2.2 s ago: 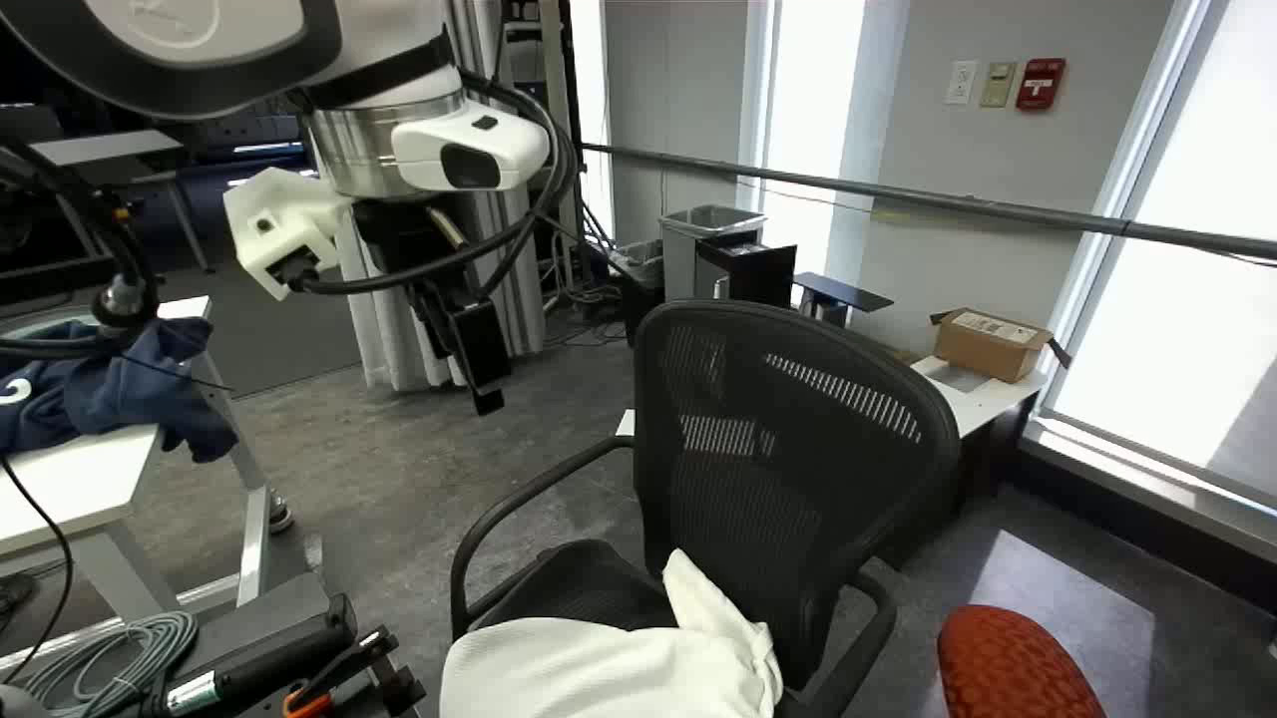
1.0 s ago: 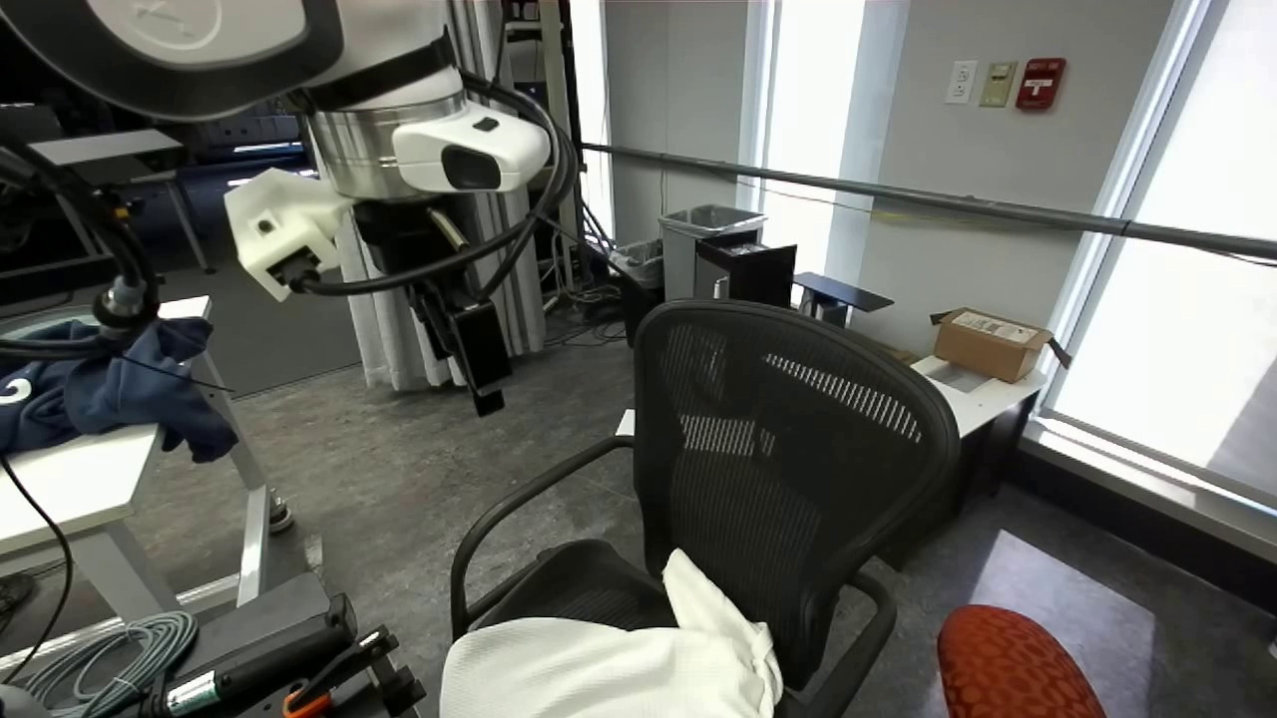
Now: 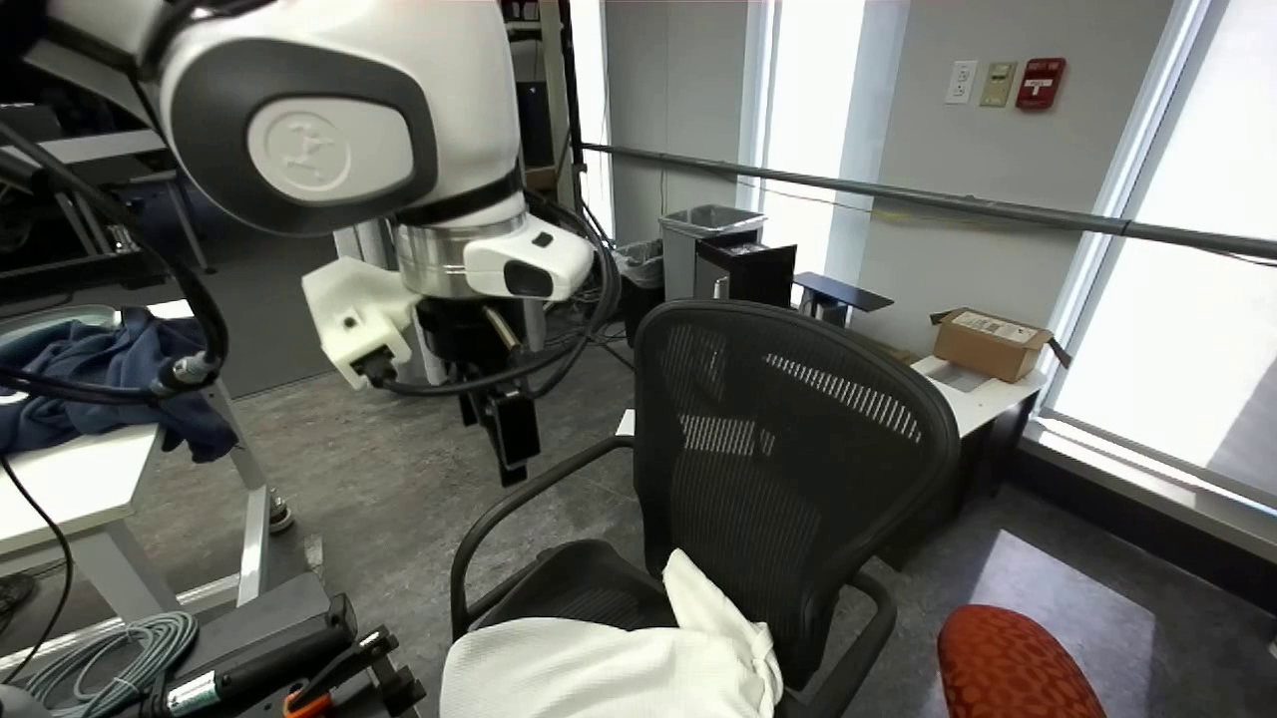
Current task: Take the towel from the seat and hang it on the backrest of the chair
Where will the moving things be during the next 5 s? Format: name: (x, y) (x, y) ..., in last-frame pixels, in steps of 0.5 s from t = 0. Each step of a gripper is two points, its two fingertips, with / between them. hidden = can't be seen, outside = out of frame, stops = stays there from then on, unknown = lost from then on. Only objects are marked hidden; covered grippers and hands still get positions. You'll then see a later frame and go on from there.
gripper: (514, 477)/(478, 423) (584, 535)/(547, 483) (618, 567)/(583, 519) (621, 560)/(585, 513) (639, 556)/(603, 510) (680, 563)/(643, 522) (714, 571)/(676, 533) (724, 599)/(688, 563) (721, 626)/(686, 591) (718, 643)/(684, 610) (720, 670)/(688, 639)

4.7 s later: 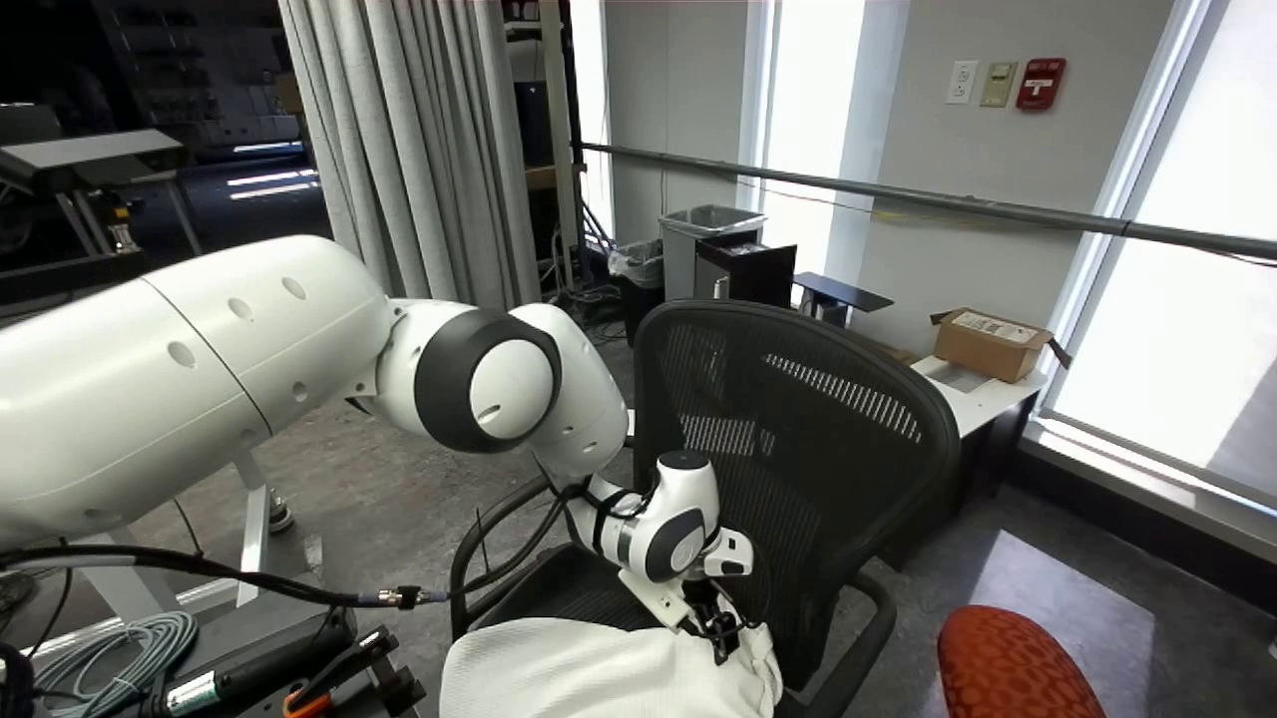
gripper: (719, 657)/(684, 624) (718, 668)/(695, 644) (719, 606)/(716, 603) (699, 600)/(695, 595) (700, 621)/(678, 597) (712, 661)/(681, 627) (723, 667)/(692, 633) (725, 670)/(696, 636) (715, 669)/(703, 654) (701, 647)/(700, 646) (722, 618)/(721, 617)

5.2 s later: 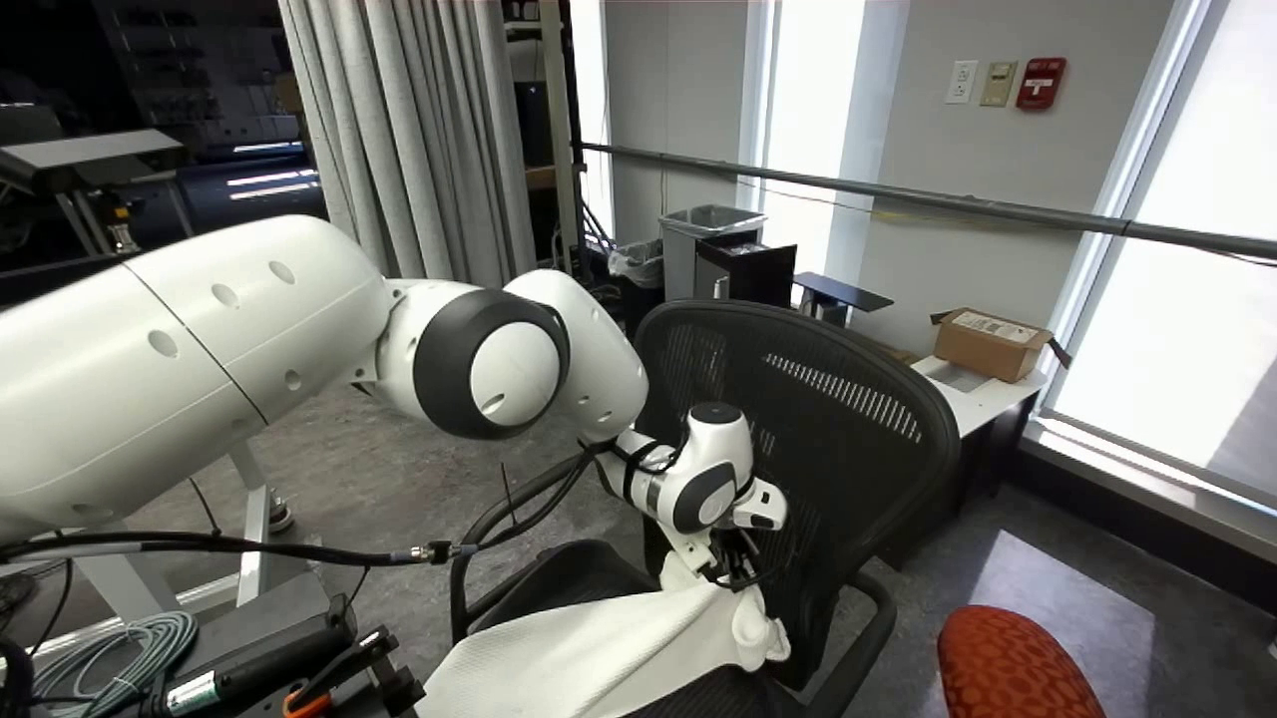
white towel: (609, 650) (603, 632) (604, 608) (634, 578) (657, 565) (657, 566) (679, 497) (703, 422) (722, 367) stops
gripper: (736, 589)/(735, 587) (728, 532)/(727, 531) (717, 475)/(716, 473) (736, 396)/(735, 395) (734, 394)/(733, 393) (734, 395)/(732, 394) (732, 339)/(730, 338) (758, 226)/(756, 225) (808, 175)/(807, 174) (833, 192)/(831, 191) (845, 204)/(827, 192)

